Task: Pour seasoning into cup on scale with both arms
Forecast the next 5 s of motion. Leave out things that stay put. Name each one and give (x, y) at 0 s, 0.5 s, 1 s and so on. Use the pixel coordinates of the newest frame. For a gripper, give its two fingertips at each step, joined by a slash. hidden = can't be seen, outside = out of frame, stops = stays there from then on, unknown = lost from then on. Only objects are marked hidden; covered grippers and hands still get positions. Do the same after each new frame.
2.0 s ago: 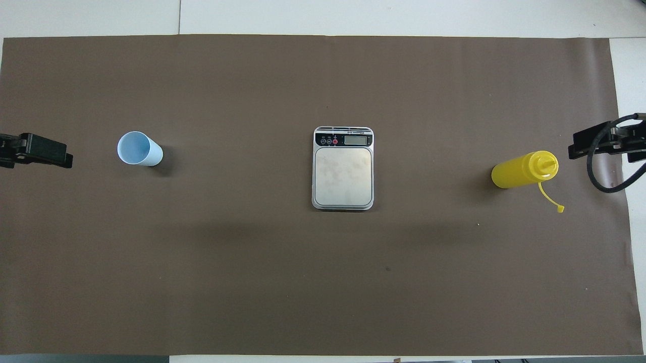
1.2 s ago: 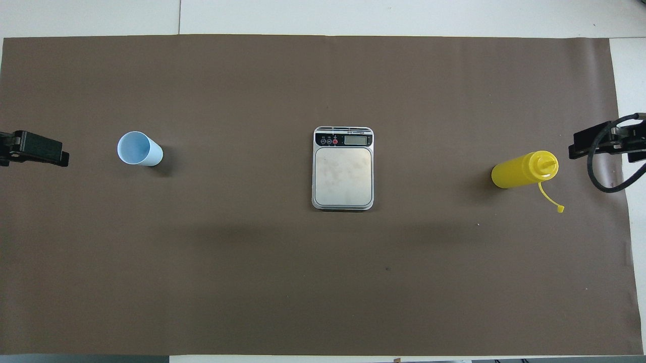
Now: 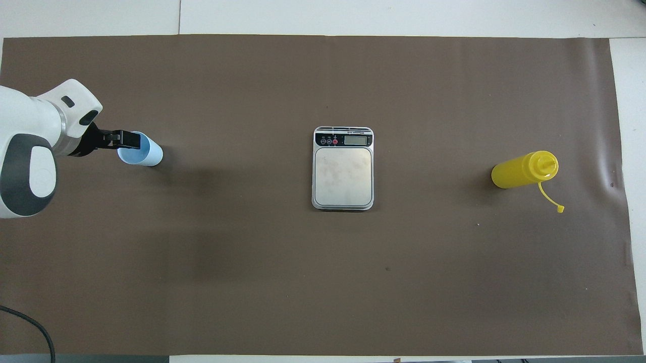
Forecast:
light blue cup: (139, 149) (139, 149) (139, 149) (192, 144) (286, 164) (331, 167) (343, 167) stops
yellow squeeze bottle: (525, 169) (525, 169) (525, 169) (525, 169) (525, 169) (525, 169) (525, 169) (525, 169) (517, 162) (494, 135) (432, 127)
robot's left gripper: (134, 142)/(94, 143) (134, 146)/(98, 148) (130, 150)/(122, 151) (175, 146)/(174, 146) (280, 170)/(279, 170) (323, 164)/(322, 165) (331, 171)/(324, 172) (327, 161)/(288, 172) (230, 161)/(187, 167) (145, 151)/(98, 157) (103, 149)/(51, 154)
robot's right gripper: outside outside (614, 171)/(615, 129) (577, 183)/(577, 146) (545, 188)/(545, 152) (521, 184)/(523, 148) (516, 186)/(517, 150) (510, 191)/(512, 155) (498, 179)/(501, 156) (477, 147)/(478, 123) (435, 140)/(429, 117)

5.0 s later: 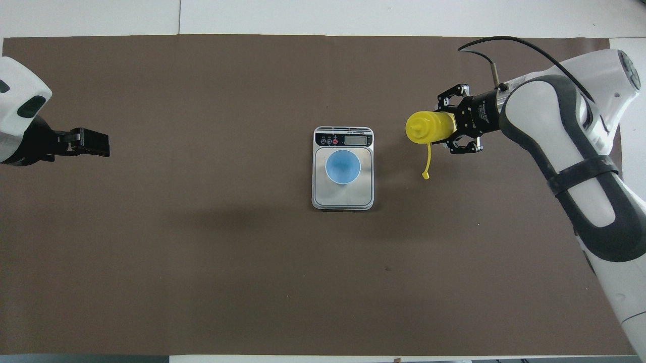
yellow squeeze bottle: (431, 127) (401, 134) (391, 133) (385, 134) (391, 121) (390, 120) (391, 119) (392, 118) (422, 105) (519, 79) (549, 105)
robot's left gripper: (102, 149)/(50, 154) (63, 157)/(7, 160) stops
robot's right gripper: (434, 140)/(428, 117) (417, 138)/(406, 116) (425, 130)/(410, 110) (412, 128)/(396, 108) (412, 118)/(396, 98) (407, 121)/(391, 102) (411, 118)/(394, 100) (412, 119)/(395, 100) (429, 106)/(421, 81) (510, 98)/(512, 70) (526, 127)/(532, 104)

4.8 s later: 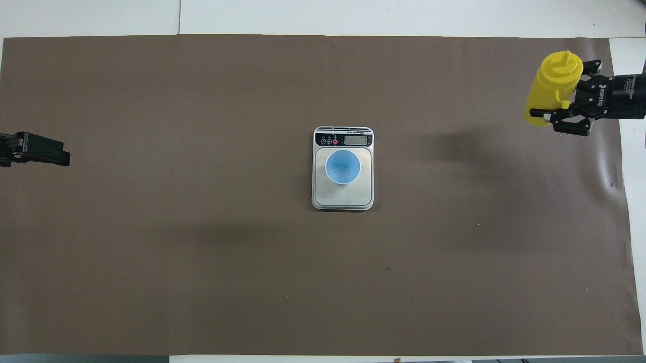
yellow squeeze bottle: (553, 89) (542, 130) (531, 149) (527, 160) (526, 163) stops
robot's right gripper: (529, 111)/(535, 87) (518, 145)/(524, 125) (504, 165)/(510, 145) (501, 173)/(508, 153) (502, 175)/(508, 155) (500, 176)/(507, 155) (500, 177)/(507, 155) (502, 182)/(513, 147) (524, 172)/(528, 132) (567, 189)/(565, 145) (607, 181)/(597, 129)

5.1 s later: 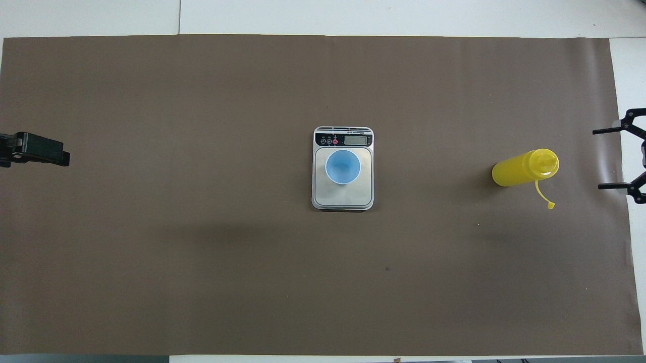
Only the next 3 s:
robot's right gripper: (606, 182)/(593, 130) (605, 183)/(580, 134) (627, 164)/(575, 147) (617, 154)/(562, 145) (622, 155)/(567, 144) (625, 152)/(570, 142) (626, 158)/(571, 156)

